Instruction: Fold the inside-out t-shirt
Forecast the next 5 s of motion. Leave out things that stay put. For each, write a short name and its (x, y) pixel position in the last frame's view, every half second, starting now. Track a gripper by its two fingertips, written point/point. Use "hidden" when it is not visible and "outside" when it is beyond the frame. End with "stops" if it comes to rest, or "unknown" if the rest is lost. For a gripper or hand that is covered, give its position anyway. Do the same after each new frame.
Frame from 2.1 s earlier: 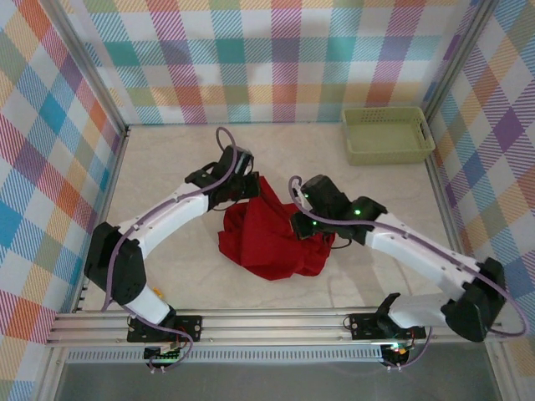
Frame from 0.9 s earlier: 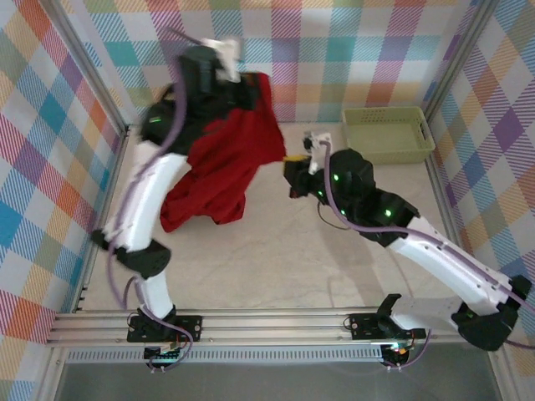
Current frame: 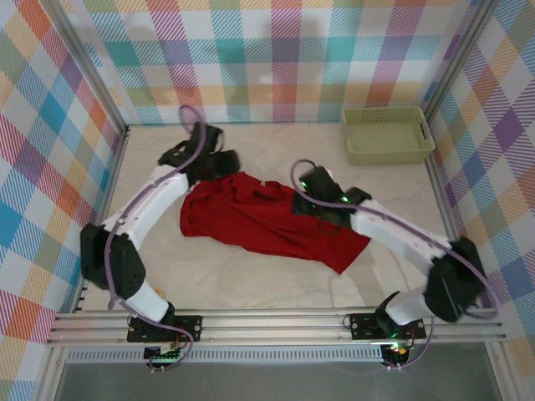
red t-shirt: (274, 220) (274, 220) (278, 220) (304, 226) (316, 230) (311, 232) (300, 232) (285, 231) (270, 231) stops
robot's left gripper: (215, 170)/(236, 164) (177, 196)/(195, 184) (198, 184)/(204, 180) (204, 182)/(208, 179) (277, 177)/(296, 176) (293, 201)/(295, 201) (248, 200)/(248, 200) (238, 214)/(238, 214) (214, 218)/(225, 214) (244, 190)/(268, 189) (256, 203)/(257, 203)
robot's right gripper: (298, 203)/(322, 203) (233, 178)/(255, 176) (246, 182)/(246, 182) (306, 195)/(308, 195) (322, 245)/(327, 246) (325, 246)/(332, 248) (314, 238)/(326, 240) (306, 237)/(311, 238) (310, 214)/(311, 214) (309, 220)/(310, 220) (315, 221)/(316, 221)

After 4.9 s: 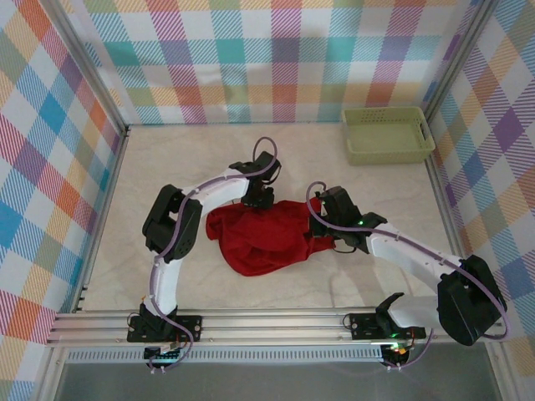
red t-shirt: (268, 231) (272, 200) (272, 221) (273, 227) stops
robot's left gripper: (258, 202)/(263, 203) (200, 163)/(201, 162) (188, 240)/(195, 237) (190, 220)/(211, 211) (234, 231)/(259, 234) (220, 229)/(247, 228) (216, 228)/(244, 227) (230, 230)/(257, 233) (252, 223)/(271, 228) (256, 222)/(260, 223) (252, 224)/(256, 224)
robot's right gripper: (313, 221)/(313, 221) (326, 188)/(327, 188) (325, 234)/(327, 235) (314, 222)/(331, 223) (290, 246)/(308, 243) (283, 249)/(302, 240) (282, 243)/(296, 234) (287, 224)/(288, 223) (286, 215)/(286, 214) (282, 194)/(288, 193) (280, 224)/(287, 221)

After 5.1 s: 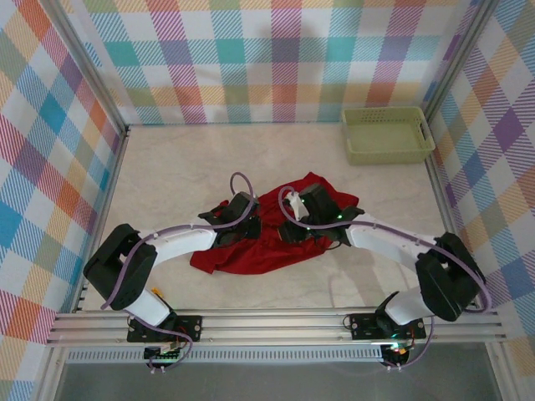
robot's left gripper: (251, 224)/(256, 224) (250, 226)/(255, 226) (249, 227)/(254, 228) (248, 227)/(254, 228) (240, 222)/(246, 222) (234, 227)/(244, 226) (236, 227)/(253, 227) (231, 230)/(249, 230) (234, 232)/(251, 232) (240, 227)/(261, 227) (249, 227)/(264, 227)
robot's right gripper: (281, 232)/(287, 229) (278, 231)/(285, 228) (277, 232)/(285, 228) (280, 233)/(282, 232) (290, 226)/(290, 226) (298, 250)/(299, 249) (275, 231)/(284, 226) (269, 235)/(278, 231) (273, 231)/(274, 231) (272, 221)/(272, 221) (287, 220)/(293, 218)

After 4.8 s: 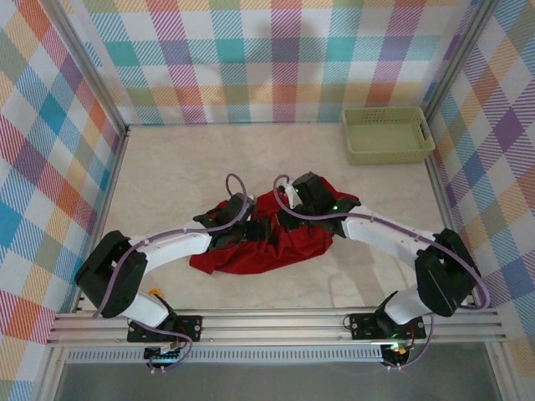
robot's left gripper: (248, 227)/(267, 228) (245, 227)/(260, 227) (239, 229)/(254, 228) (237, 229)/(254, 228) (235, 227)/(251, 226) (232, 227)/(249, 225) (234, 227)/(253, 226) (232, 227)/(252, 226) (232, 227)/(252, 226) (232, 227)/(252, 226) (221, 221)/(244, 218)
robot's right gripper: (279, 217)/(280, 217) (288, 226)/(298, 222) (275, 254)/(285, 246) (281, 249)/(290, 241) (286, 241)/(286, 240) (302, 235)/(303, 235) (298, 234)/(309, 230) (291, 242)/(300, 237) (291, 242)/(299, 237) (292, 242)/(296, 239) (302, 225)/(302, 224)

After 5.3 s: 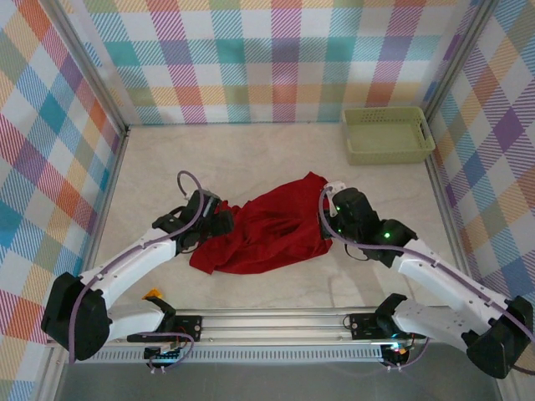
red t-shirt: (273, 228) (273, 228) (278, 226) (283, 224) (287, 222) (289, 221) (290, 220) (292, 220) (292, 220) (290, 219) (290, 172)
robot's left gripper: (201, 225)/(226, 220) (199, 249)/(221, 245) (214, 252)/(226, 252) (209, 231)/(227, 229) (241, 237)/(265, 246) (208, 231)/(218, 231) (194, 237)/(211, 234) (219, 231)/(235, 231) (213, 233)/(228, 234) (209, 228)/(210, 228) (178, 142)/(178, 142)
robot's right gripper: (321, 213)/(322, 213) (326, 214)/(327, 214) (339, 203)/(339, 203) (356, 187)/(356, 187) (354, 187)/(354, 187) (370, 187)/(370, 187) (372, 186)/(373, 186) (369, 186)/(370, 186) (369, 186)/(370, 186) (373, 183)/(374, 184) (410, 134)/(410, 135)

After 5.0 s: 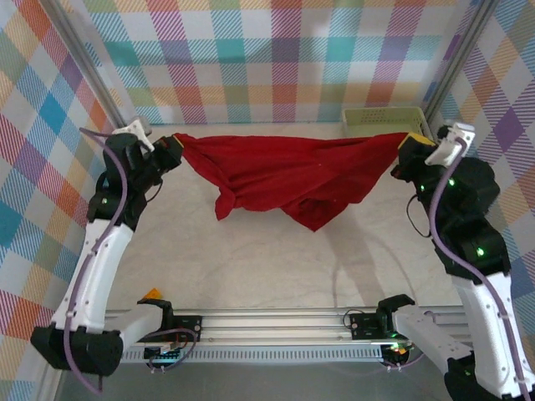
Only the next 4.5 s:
red t-shirt: (290, 172) (288, 182) (285, 192) (283, 200) (283, 202) (283, 202) (283, 202) (278, 163) (279, 158) (280, 153)
robot's left gripper: (178, 142)/(178, 142) (191, 199)/(191, 199) (175, 132)/(175, 132) (187, 231)/(205, 219) (196, 233)/(210, 228) (201, 224)/(215, 218) (207, 221)/(210, 220) (137, 139)/(137, 139) (171, 168)/(171, 168) (139, 100)/(139, 100)
robot's right gripper: (409, 134)/(410, 134) (369, 179)/(369, 180) (409, 143)/(410, 143) (369, 211)/(369, 212) (369, 199)/(369, 199) (369, 199)/(369, 199) (370, 199)/(370, 199) (418, 136)/(418, 136) (381, 145)/(382, 145) (400, 92)/(401, 92)

